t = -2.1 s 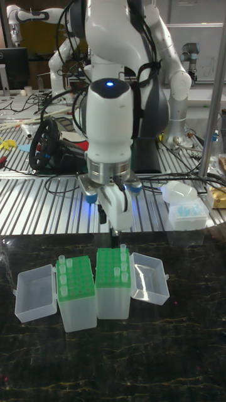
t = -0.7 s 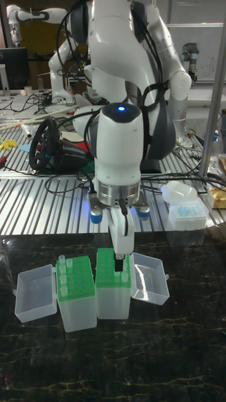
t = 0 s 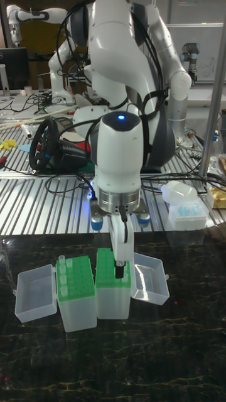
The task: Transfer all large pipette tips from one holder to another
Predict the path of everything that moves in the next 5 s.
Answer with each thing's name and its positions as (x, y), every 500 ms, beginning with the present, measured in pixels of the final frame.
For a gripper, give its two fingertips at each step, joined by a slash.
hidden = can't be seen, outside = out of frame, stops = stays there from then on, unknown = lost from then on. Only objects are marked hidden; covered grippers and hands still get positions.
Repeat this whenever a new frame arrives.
large translucent pipette tip: (117, 286) (117, 286) (117, 286) (117, 286) (117, 286) (117, 286) (117, 286) (117, 285) (117, 285) (117, 283) (117, 277)
robot gripper: (114, 251)/(119, 277) (115, 254)/(119, 280) (116, 256)/(119, 283) (116, 259)/(119, 285) (116, 261)/(119, 285) (116, 264)/(118, 282) (116, 267)/(118, 279) (117, 269)/(118, 277) (117, 270)/(118, 274) (117, 266)/(119, 270) (117, 259)/(120, 263)

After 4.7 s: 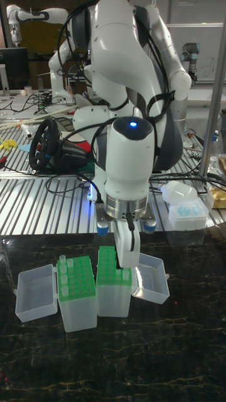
large translucent pipette tip: (118, 282) (117, 273) (117, 264) (115, 259) (113, 254) (114, 250) (114, 246) (111, 245) (108, 245) (100, 248) (92, 251)
robot gripper: (118, 265)/(119, 268) (117, 255)/(120, 259) (117, 246)/(120, 250) (115, 239)/(118, 243) (112, 233)/(115, 237) (112, 228)/(116, 232) (113, 224)/(117, 228) (109, 222)/(114, 226) (105, 222)/(111, 226) (95, 226)/(102, 229) (86, 229)/(94, 233)

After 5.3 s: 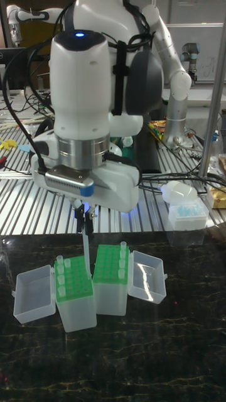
large translucent pipette tip: (87, 253) (83, 255) (79, 256) (77, 259) (75, 260) (75, 262) (75, 265) (75, 268) (75, 273) (76, 283) (78, 293)
robot gripper: (81, 231)/(89, 235) (77, 233)/(85, 236) (72, 235)/(81, 238) (70, 237)/(79, 240) (69, 239)/(78, 242) (68, 241)/(77, 244) (68, 244)/(77, 248) (68, 248)/(77, 251) (66, 249)/(79, 254) (61, 247)/(84, 256) (56, 246)/(89, 259)

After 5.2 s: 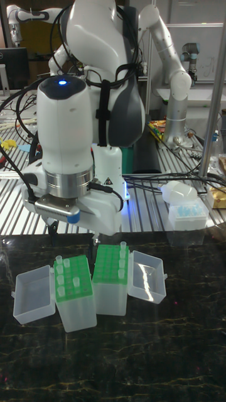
robot gripper: (54, 245)/(90, 260) (61, 241)/(96, 255) (68, 237)/(103, 251) (79, 234)/(113, 248) (89, 232)/(122, 246) (97, 232)/(129, 246) (103, 232)/(135, 246) (106, 234)/(138, 247) (107, 236)/(138, 249) (107, 238)/(139, 250) (107, 239)/(137, 251)

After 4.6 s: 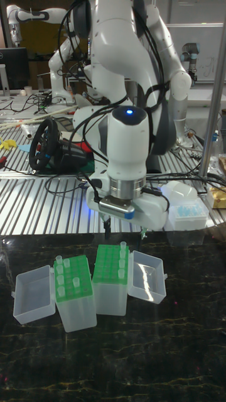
large translucent pipette tip: (122, 261) (122, 261) (122, 261) (122, 261) (122, 261) (121, 260) (120, 260) (119, 256) (118, 246) (117, 239) (116, 233)
robot gripper: (107, 238)/(139, 250) (107, 239)/(137, 251) (107, 240)/(135, 251) (109, 240)/(133, 250) (110, 240)/(131, 249) (113, 241)/(128, 248) (115, 242)/(125, 246) (117, 238)/(123, 241) (116, 228)/(122, 231) (114, 220)/(121, 223) (112, 213)/(119, 215)

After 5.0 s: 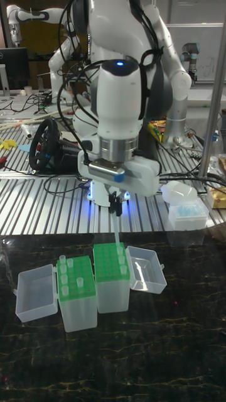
large translucent pipette tip: (116, 233) (114, 228) (112, 225) (110, 223) (107, 222) (101, 224) (95, 227) (88, 229) (85, 231) (83, 233) (80, 235)
robot gripper: (112, 213)/(119, 215) (110, 206)/(116, 210) (108, 204)/(115, 207) (105, 201)/(112, 204) (103, 200)/(111, 202) (97, 202)/(104, 205) (90, 204)/(97, 207) (83, 207)/(91, 209) (80, 208)/(88, 211) (77, 211)/(85, 213) (75, 213)/(82, 216)

